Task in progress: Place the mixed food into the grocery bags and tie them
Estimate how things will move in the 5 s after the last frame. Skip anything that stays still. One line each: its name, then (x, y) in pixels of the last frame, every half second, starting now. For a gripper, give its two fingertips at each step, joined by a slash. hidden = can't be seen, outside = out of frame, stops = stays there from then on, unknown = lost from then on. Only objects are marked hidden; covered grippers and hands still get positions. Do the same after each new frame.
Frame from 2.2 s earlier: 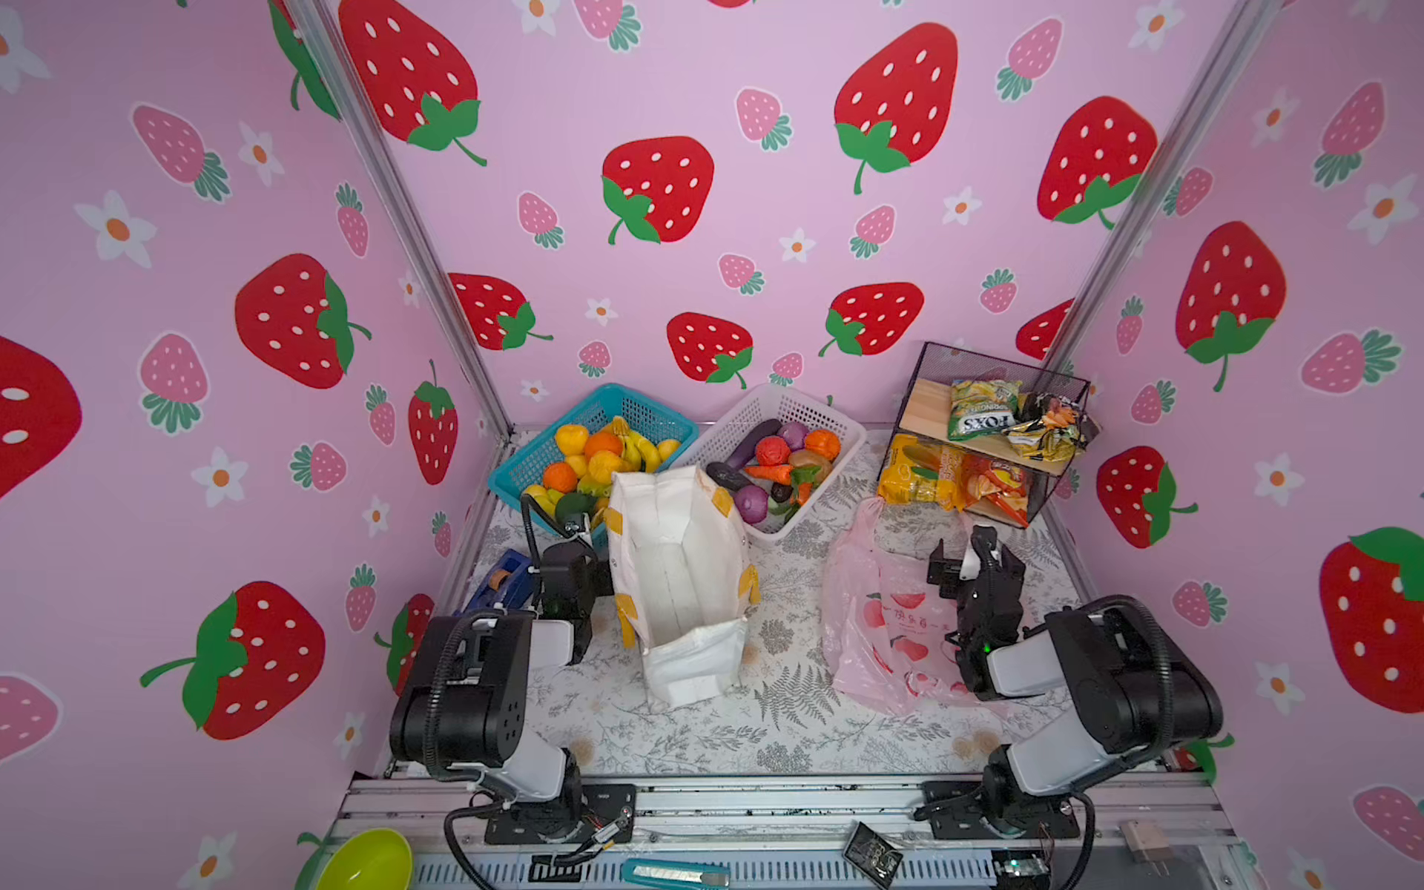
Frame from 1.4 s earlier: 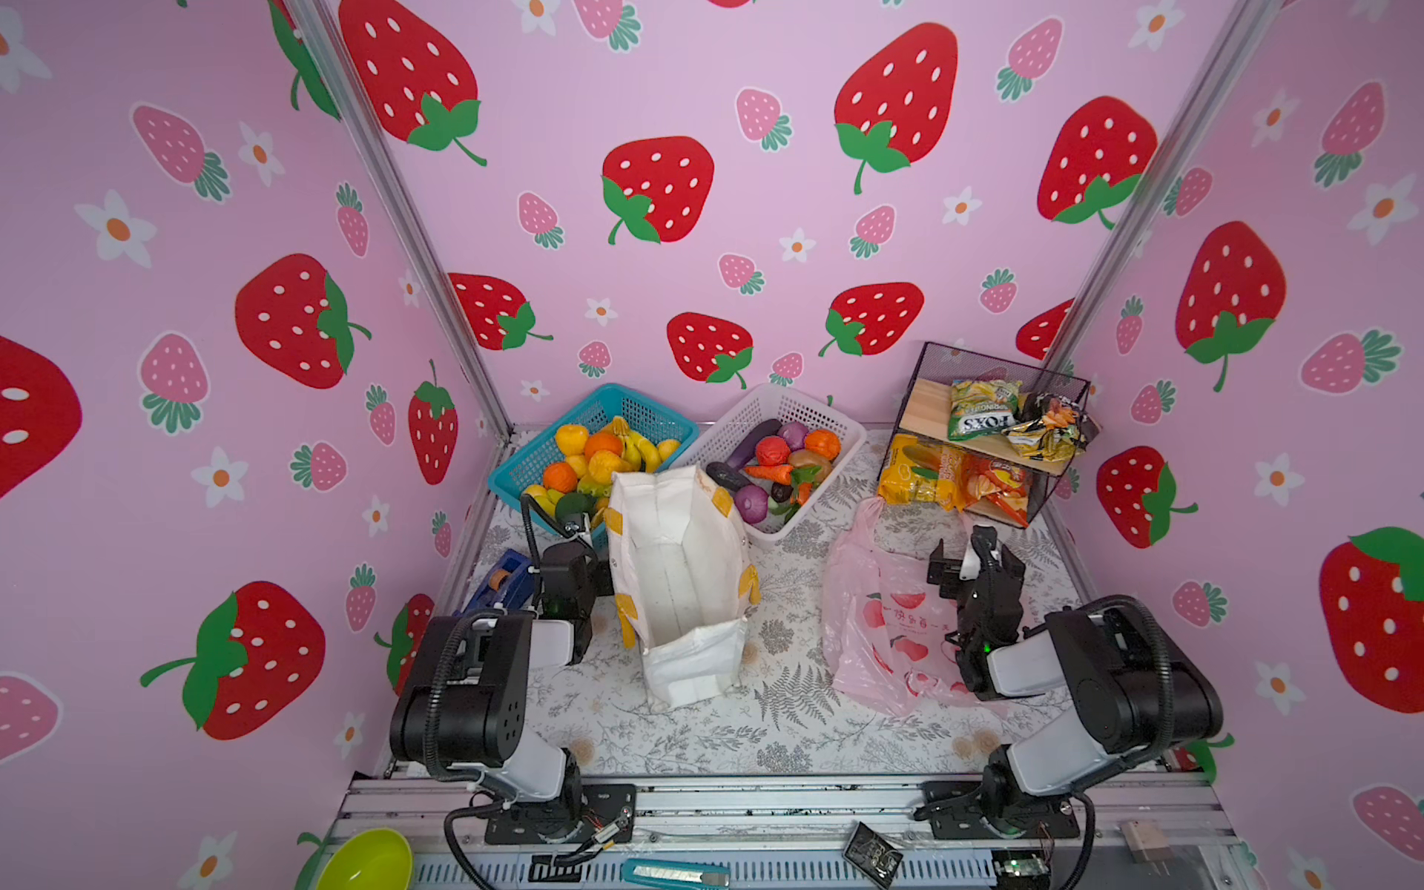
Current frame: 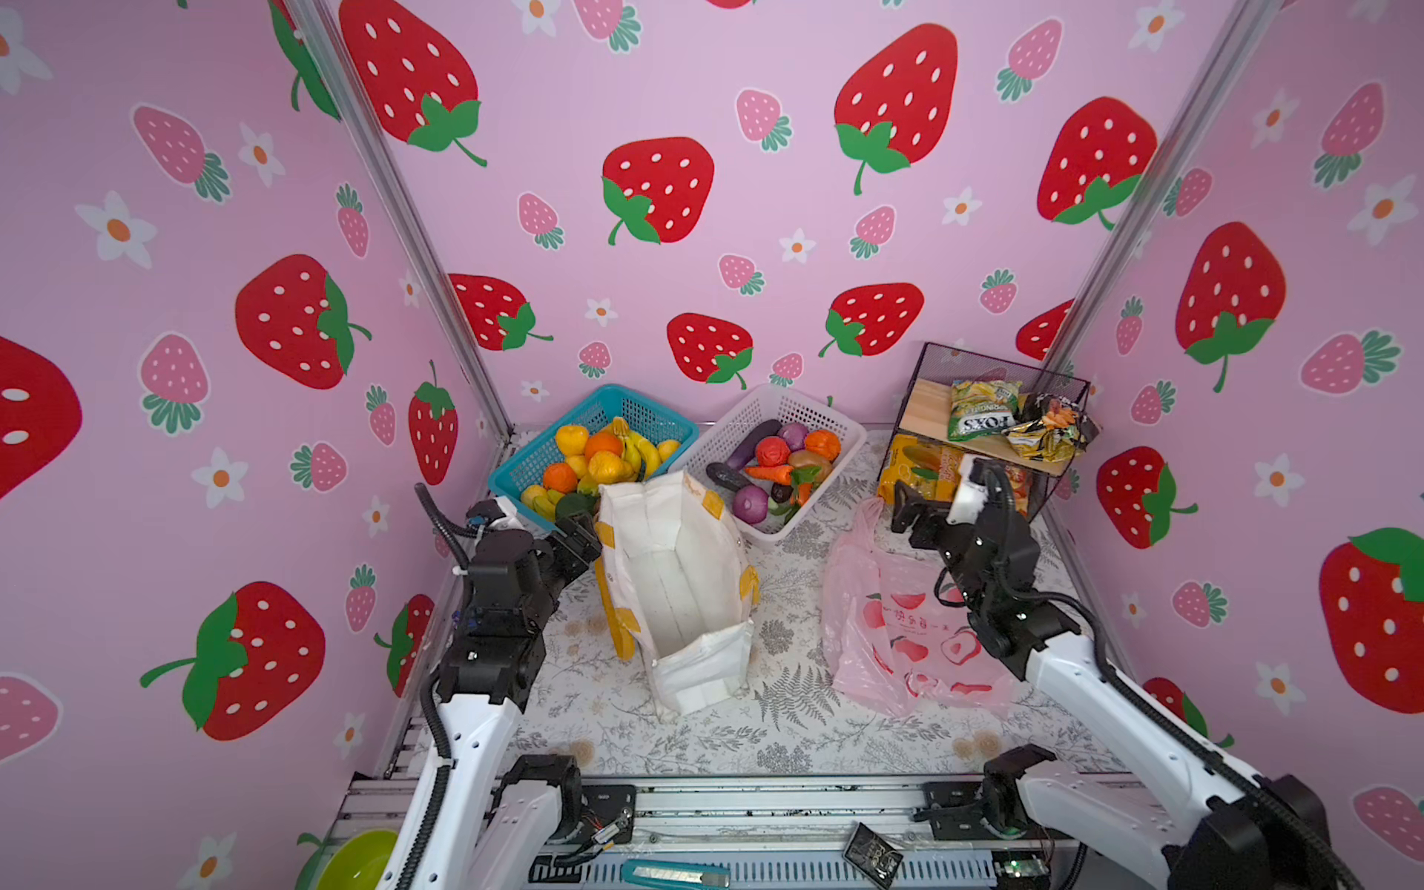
white tote bag with yellow handles: (679, 585) (692, 587) (706, 590) (699, 591) (699, 594) (703, 597) (733, 600) (779, 608) (787, 597) stops
robot's left gripper: (549, 546)/(586, 515) (653, 562)/(655, 561) (676, 549)/(677, 549) (658, 555)/(659, 555) (654, 558)/(655, 557) (663, 561)/(663, 561) (679, 545)/(680, 545) (750, 553)/(751, 553) (751, 551)/(751, 550) (734, 547)/(735, 546) (733, 547)/(734, 547)
robot's right gripper: (899, 480)/(949, 489) (846, 511)/(895, 508) (855, 508)/(906, 507) (799, 540)/(826, 536) (765, 511)/(787, 509) (811, 497)/(841, 495) (897, 448)/(938, 450) (915, 442)/(960, 446) (928, 444)/(976, 449) (1031, 407)/(1083, 428) (1039, 406)/(1083, 427)

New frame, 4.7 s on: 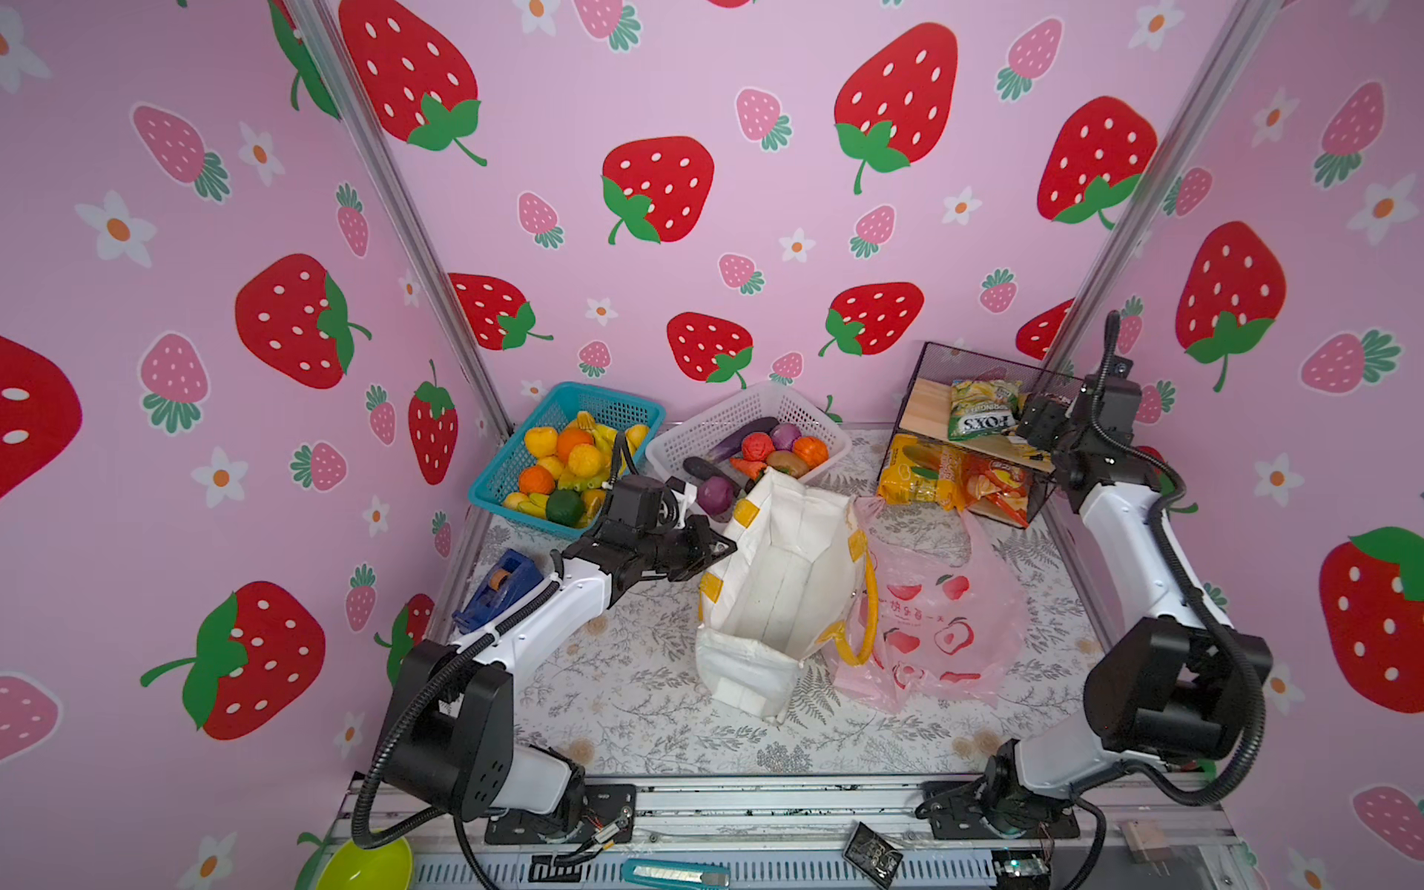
black and yellow snack bag: (1050, 425) (1050, 425) (1009, 422) (968, 420) (850, 461) (781, 561) (804, 569) stops
green Fox's candy bag: (983, 409) (983, 409) (971, 414) (959, 418) (948, 423) (948, 423) (948, 423) (948, 423) (949, 423) (955, 424) (928, 447)
robot's right gripper: (1041, 402)/(1093, 427) (1043, 418)/(1067, 429) (1072, 430)/(1072, 430) (1078, 393)/(1078, 393) (892, 445)/(892, 445) (790, 542)/(813, 526) (867, 465)/(900, 457) (950, 415)/(996, 432) (960, 410)/(984, 426) (982, 408)/(983, 409) (947, 427)/(948, 427)

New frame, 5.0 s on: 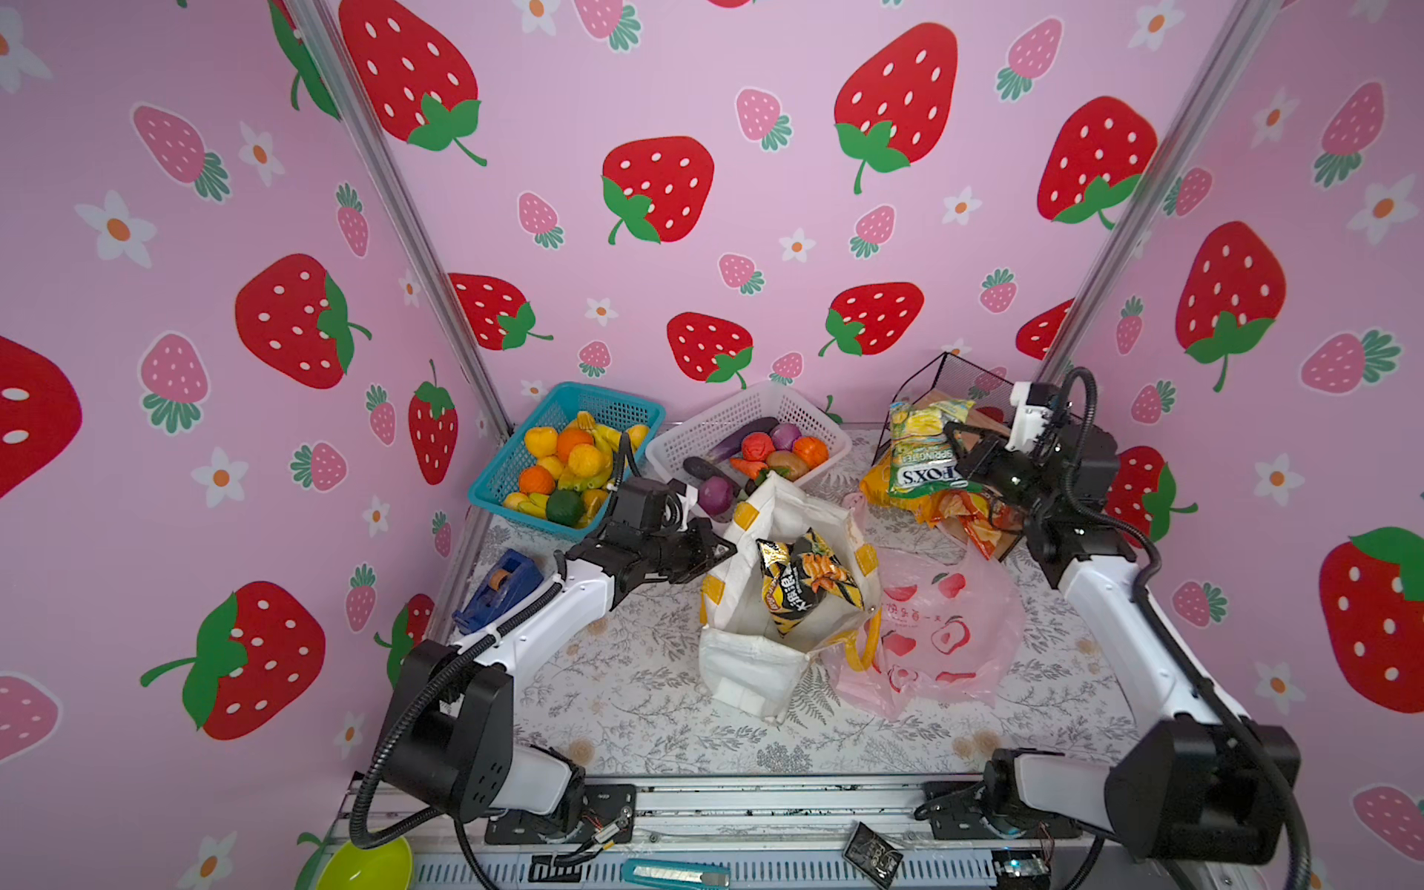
green Fox's candy bag: (928, 447) (801, 570) (788, 627) stops
robot's right gripper: (947, 427)/(948, 427) (805, 540)/(805, 539) (819, 535)/(846, 513) (881, 440)/(926, 447) (884, 386)/(918, 397) (893, 394)/(911, 398) (896, 382)/(909, 383) (864, 379)/(879, 379) (893, 379)/(939, 382) (861, 439)/(904, 437) (797, 562)/(815, 552)

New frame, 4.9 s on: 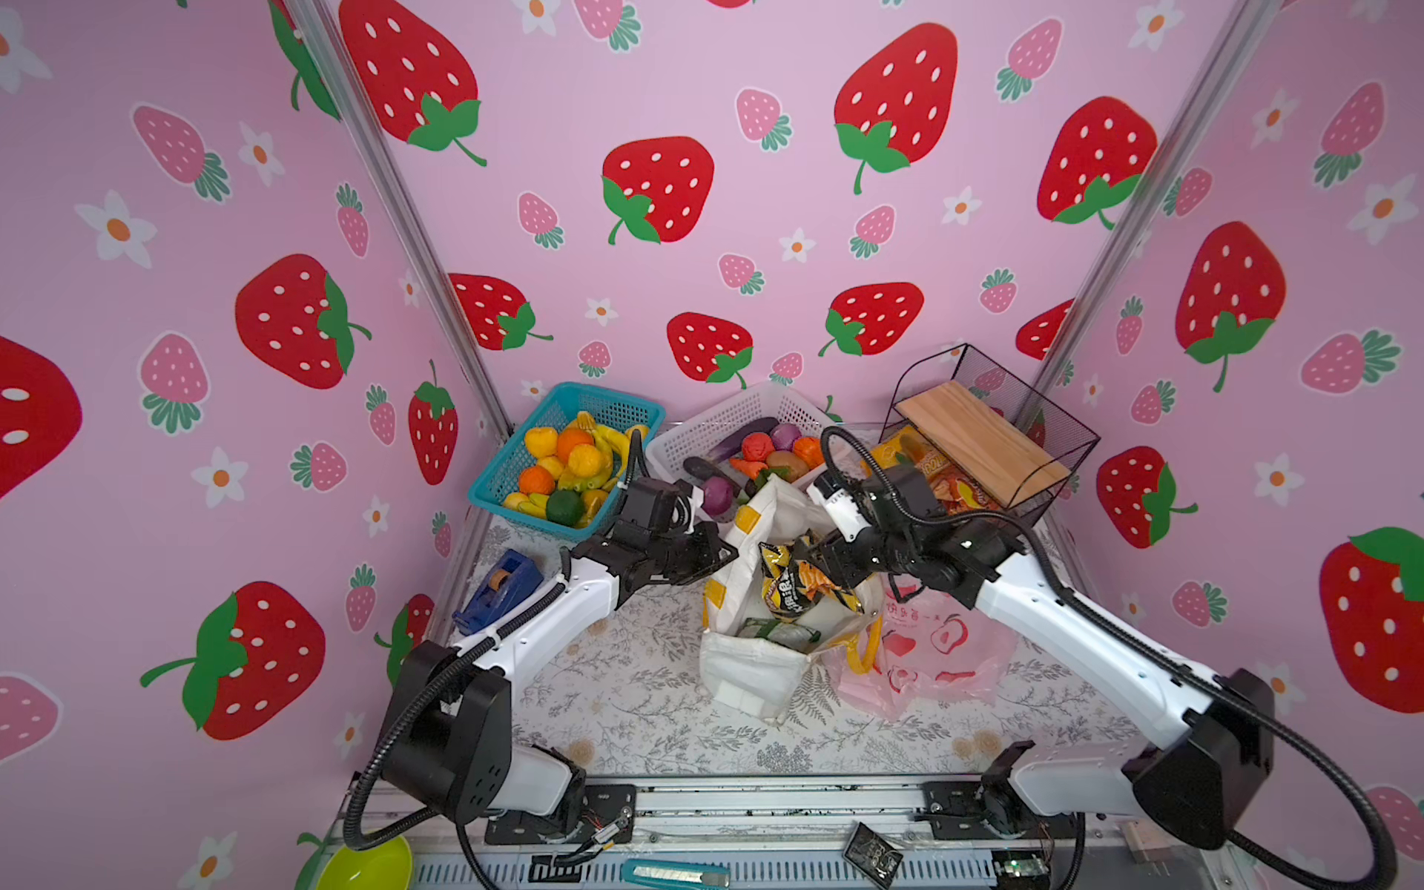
white tote bag with yellow handles: (788, 592) (785, 592) (781, 592) (731, 595) (672, 598) (623, 602) (608, 601) stops
pink plastic bag: (919, 619) (919, 619) (915, 619) (874, 631) (828, 646) (790, 652) (785, 642) (785, 631) (811, 603) (844, 582) (861, 567)
black and yellow snack bag: (808, 576) (794, 587) (790, 583) (742, 581) (686, 578) (638, 577) (630, 578) (630, 578) hidden (623, 583) (626, 583)
green Fox's candy bag: (788, 627) (781, 630) (777, 630) (728, 634) (671, 639) (625, 641) (619, 637) stops
robot's left gripper: (736, 554)/(737, 554) (731, 562)/(735, 560) (727, 561)/(727, 560) (716, 566)/(717, 566) (610, 560)/(610, 559) (548, 558)/(548, 557) (515, 553)/(528, 539) (531, 524)/(564, 502) (671, 561)/(712, 565) (636, 538)/(645, 539) (639, 510)/(682, 507)
robot's right gripper: (802, 550)/(821, 539) (765, 594)/(777, 585) (814, 544)/(849, 524) (833, 573)/(836, 572) (739, 577)/(740, 576) (672, 556)/(686, 546) (788, 563)/(827, 551) (785, 601)/(800, 596) (833, 561)/(833, 561) (895, 535)/(895, 535) (877, 521)/(877, 521)

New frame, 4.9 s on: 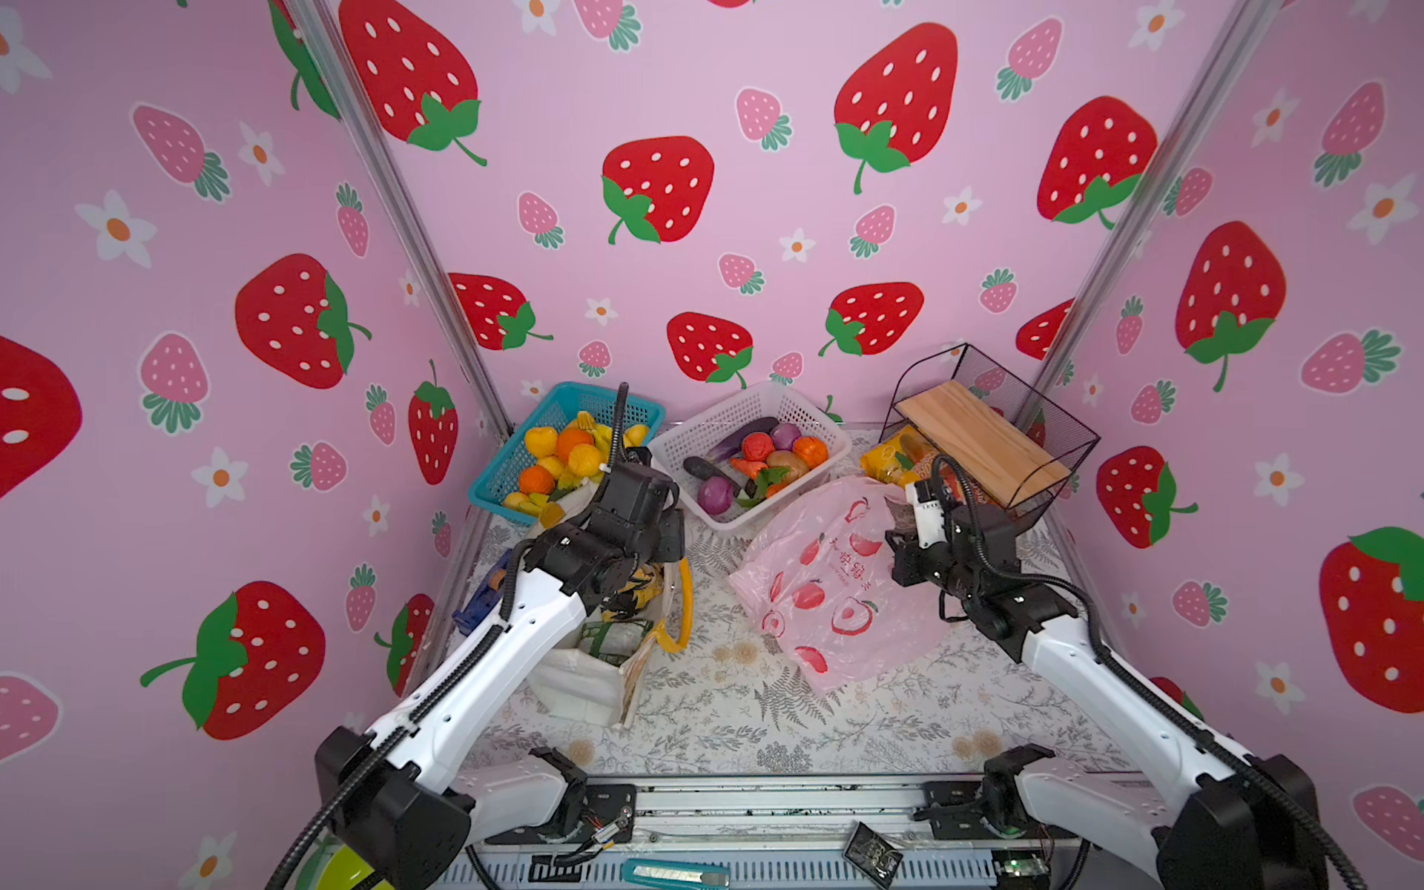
pink plastic bag: (848, 581) (896, 528) (935, 506) (884, 512) (837, 526) (816, 539) (830, 585) (831, 589) (838, 579) (861, 566) (873, 563)
robot's left gripper: (636, 524)/(676, 524) (650, 500)/(692, 497) (660, 510)/(701, 508) (651, 522)/(692, 519) (626, 526)/(669, 521) (644, 530)/(685, 532) (652, 541)/(693, 553) (652, 545)/(694, 554) (649, 544)/(691, 552) (694, 555)/(733, 571) (785, 568)/(828, 614)
robot's right gripper: (884, 531)/(884, 531) (916, 456)/(916, 456) (938, 461)/(938, 461) (827, 530)/(828, 530) (735, 588)/(753, 569) (736, 600)/(745, 567) (774, 547)/(785, 519) (783, 619)/(818, 587) (809, 614)/(827, 598) (854, 549)/(854, 549) (862, 546)/(862, 546)

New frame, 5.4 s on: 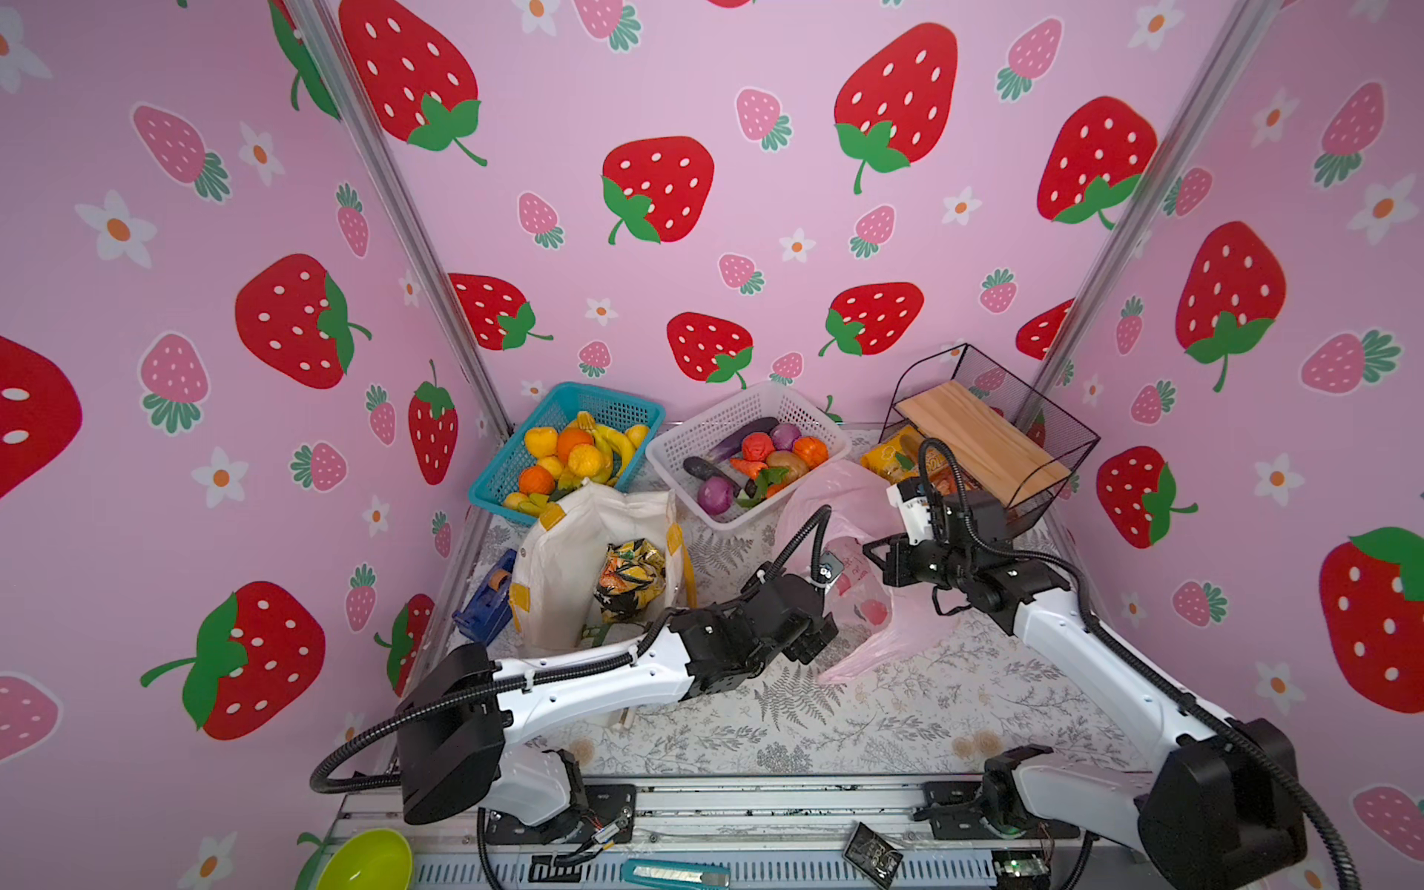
pink plastic bag: (872, 565) (873, 563) (874, 559) (876, 572) (875, 575) (907, 581) stops
robot's left gripper: (785, 572)/(827, 614) (787, 592)/(797, 600) (816, 562)/(816, 562) (823, 556)/(823, 556) (795, 530)/(804, 530) (738, 458)/(776, 459) (744, 459)/(784, 469) (743, 466)/(779, 475) (728, 468)/(757, 473) (735, 480)/(758, 482) (737, 477)/(754, 479)
robot's right gripper: (862, 545)/(862, 545) (867, 542)/(867, 542) (857, 549)/(879, 542) (836, 574)/(877, 555) (862, 554)/(862, 554) (894, 553)/(894, 553) (896, 546)/(896, 546) (893, 551)/(893, 551) stops

